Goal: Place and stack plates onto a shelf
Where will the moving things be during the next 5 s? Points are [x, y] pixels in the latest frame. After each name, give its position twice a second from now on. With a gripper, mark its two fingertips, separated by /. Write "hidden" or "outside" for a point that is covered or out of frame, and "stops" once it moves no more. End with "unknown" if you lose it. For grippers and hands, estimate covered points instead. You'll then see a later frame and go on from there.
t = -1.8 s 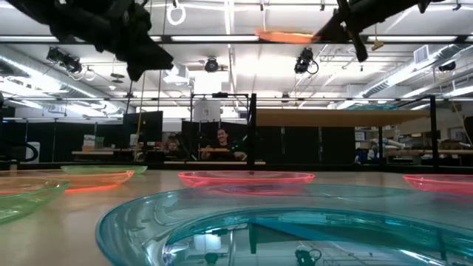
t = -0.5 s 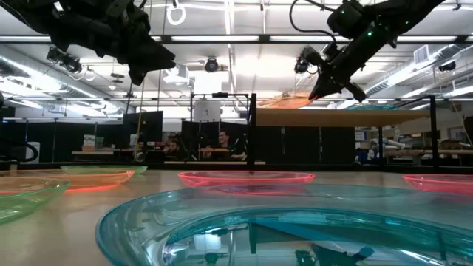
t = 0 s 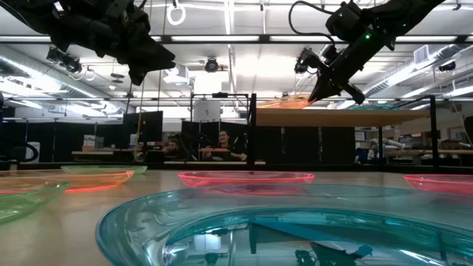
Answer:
robot's left gripper: [175, 65]/[174, 57] [175, 65]/[174, 57] [175, 65]/[174, 57] [175, 65]/[174, 57] [175, 65]/[174, 57] [175, 65]/[174, 57] [175, 65]/[174, 57] [169, 62]/[167, 52] [84, 118]/[85, 107] [41, 144]/[45, 138] [38, 162]/[43, 156]
robot's right gripper: [309, 102]/[309, 102] [309, 102]/[312, 104] [309, 102]/[312, 104] [310, 103]/[314, 105] [309, 102]/[315, 106] [299, 84]/[304, 90] [297, 50]/[300, 59] [293, 25]/[294, 37] [294, 24]/[294, 38] [282, 39]/[283, 54] [281, 37]/[282, 51]

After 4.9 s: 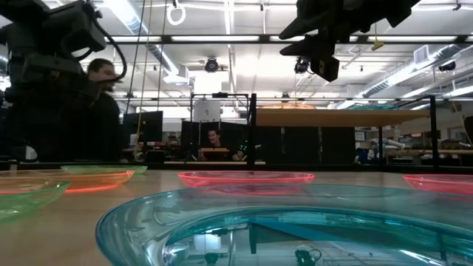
orange translucent plate: [61, 180] [61, 180] [61, 180] [62, 180] [68, 171] [75, 161] [94, 129] [129, 78] [158, 67] [175, 85] [178, 86]
robot's left gripper: [44, 155]/[48, 149] [35, 175]/[41, 168] [35, 179]/[41, 172] [38, 176]/[39, 175] [41, 175]/[41, 175] [61, 163]/[61, 162] [74, 148]/[74, 147] [118, 96]/[118, 96] [133, 98]/[133, 98] [145, 102]/[145, 102] [146, 101]/[147, 101]
robot's right gripper: [282, 37]/[283, 51] [281, 35]/[282, 50] [281, 35]/[282, 50] [280, 35]/[281, 49] [280, 34]/[281, 50] [280, 29]/[282, 55] [278, 28]/[280, 53] [266, 24]/[270, 48] [263, 10]/[266, 34] [246, 23]/[251, 44] [222, 54]/[228, 72]

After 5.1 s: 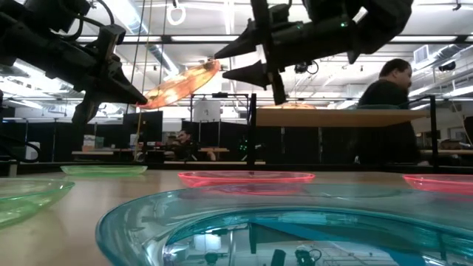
orange translucent plate: [178, 86] [179, 86] [180, 86] [179, 81] [178, 76] [176, 70] [184, 65] [203, 53] [244, 36] [300, 45] [343, 68]
robot's left gripper: [146, 101]/[147, 101] [147, 101]/[147, 100] [147, 101]/[147, 100] [146, 102]/[147, 100] [144, 101]/[148, 90] [151, 79]/[153, 66] stops
robot's right gripper: [217, 56]/[224, 74] [212, 53]/[217, 68] [214, 65]/[217, 73] [215, 68]/[217, 72] [216, 70]/[217, 73] [217, 72]/[217, 73] [220, 71]/[220, 72] [238, 59]/[238, 60] [271, 40]/[272, 40] [327, 42]/[327, 43] [372, 64]/[373, 64]

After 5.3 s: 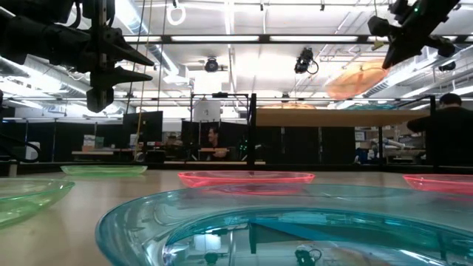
orange translucent plate: [358, 79] [367, 84] [367, 87] [365, 89] [365, 93] [365, 101] [364, 106] stops
robot's right gripper: [384, 69]/[384, 69] [391, 74]/[391, 74] [391, 77]/[391, 78] [390, 79]/[391, 79] [389, 79]/[391, 79] [386, 83]/[389, 84] [386, 84]/[393, 85] [382, 85]/[392, 86] [370, 84]/[378, 88] [340, 59]/[346, 66] [309, 44]/[313, 54]

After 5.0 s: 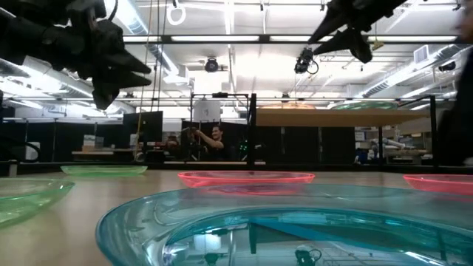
green translucent plate: [104, 171] [104, 171] [104, 171] [104, 171] [104, 171] [104, 171] [104, 171] [105, 170] [107, 169] [115, 166] [139, 151]
robot's left gripper: [151, 82]/[150, 71] [149, 88]/[146, 83] [124, 106]/[121, 105] [108, 129]/[106, 129] [102, 152]/[98, 154] [100, 162]/[97, 166] [100, 169]/[97, 174] [101, 173]/[98, 177] [106, 174]/[106, 174] [111, 171]/[111, 171] [139, 143]/[139, 144]
robot's right gripper: [309, 44]/[313, 54] [285, 43]/[289, 54] [264, 50]/[268, 62] [255, 54]/[259, 66] [253, 49]/[257, 61] stops

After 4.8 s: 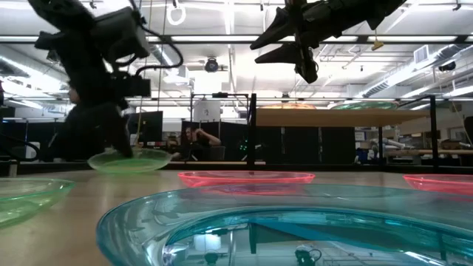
green translucent plate: [130, 160] [152, 136] [180, 103] [183, 84] [186, 66] [197, 52] [203, 50] [200, 52] [202, 51] [211, 45] [212, 43]
robot's left gripper: [131, 155]/[131, 155] [152, 121]/[152, 121] [169, 80]/[169, 80] [169, 67]/[169, 67] [173, 58]/[173, 58] [182, 48]/[182, 48] [184, 46]/[184, 46] [181, 50]/[181, 50] [180, 51]/[180, 51] [185, 45]/[185, 46] [185, 45]/[184, 46]
robot's right gripper: [252, 48]/[256, 60] [252, 48]/[256, 60] [252, 50]/[257, 62] [252, 50]/[257, 62] [248, 40]/[252, 53] [248, 40]/[252, 52] [248, 40]/[252, 52] [248, 40]/[252, 52] [248, 40]/[252, 52] [247, 37]/[251, 50] [248, 41]/[250, 46]

